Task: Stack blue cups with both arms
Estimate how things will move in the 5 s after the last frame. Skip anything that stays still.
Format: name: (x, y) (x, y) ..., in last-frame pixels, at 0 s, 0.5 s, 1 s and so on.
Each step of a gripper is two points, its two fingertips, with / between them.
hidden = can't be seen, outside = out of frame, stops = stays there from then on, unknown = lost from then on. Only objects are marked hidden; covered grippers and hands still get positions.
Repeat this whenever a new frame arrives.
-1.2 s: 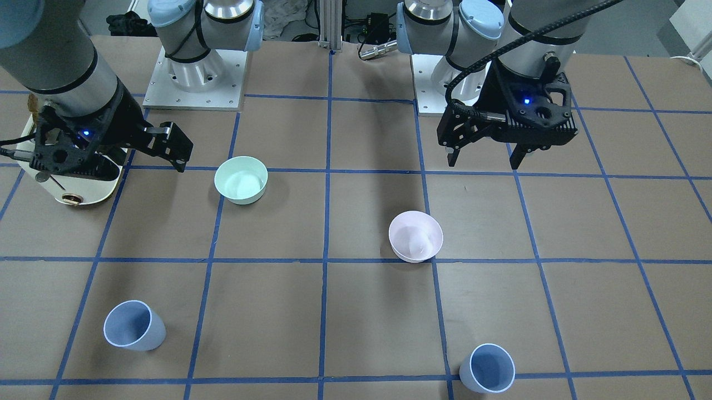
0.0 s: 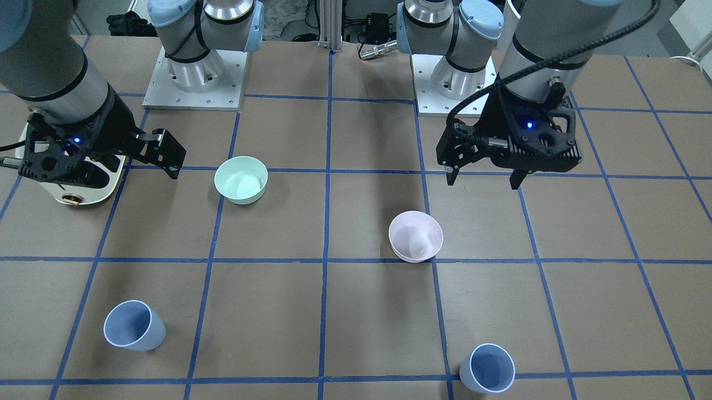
blue cup: (135, 326) (135, 326) (135, 326) (135, 326) (137, 319) (136, 308) (136, 289) (170, 265) (205, 242) (250, 220) (312, 204)
blue cup: (487, 369) (487, 369) (487, 369) (487, 369) (453, 349) (398, 309) (334, 251) (329, 247) (324, 242) stops
robot's left gripper: (508, 188)/(450, 184) (500, 293)/(443, 286) (504, 368)/(454, 361) (488, 376)/(467, 373) (463, 368)/(460, 368) (362, 310)/(360, 310) (312, 249)/(310, 249) (310, 243)/(304, 243) (346, 229)/(304, 224) (433, 182)/(379, 173) (494, 146)/(439, 137)
robot's right gripper: (175, 176)/(120, 170) (129, 240)/(73, 236) (120, 295)/(68, 295) (132, 309)/(82, 309) (136, 312)/(98, 311) (118, 309)/(114, 309) (110, 285)/(107, 285) (113, 262)/(111, 262) (149, 245)/(146, 245) (236, 211)/(233, 210) (292, 194)/(289, 193)

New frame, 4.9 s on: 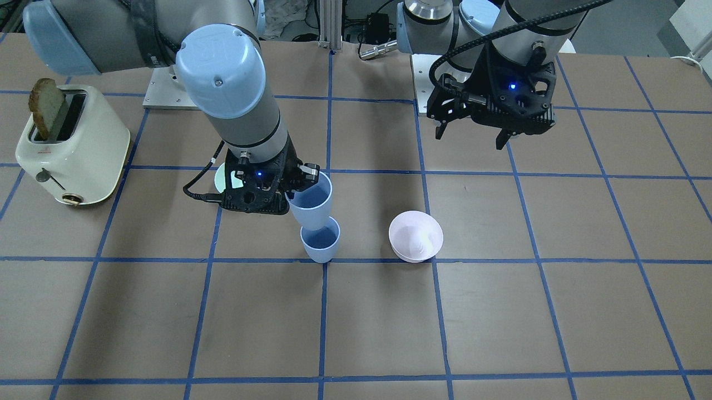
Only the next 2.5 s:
blue cup: (311, 202) (314, 212) (317, 222) stops
robot's right gripper: (289, 194)/(287, 193) (298, 201)/(295, 201) (300, 216)/(298, 216) (304, 218)/(285, 216) (285, 214)/(235, 207) (209, 191)/(154, 188)

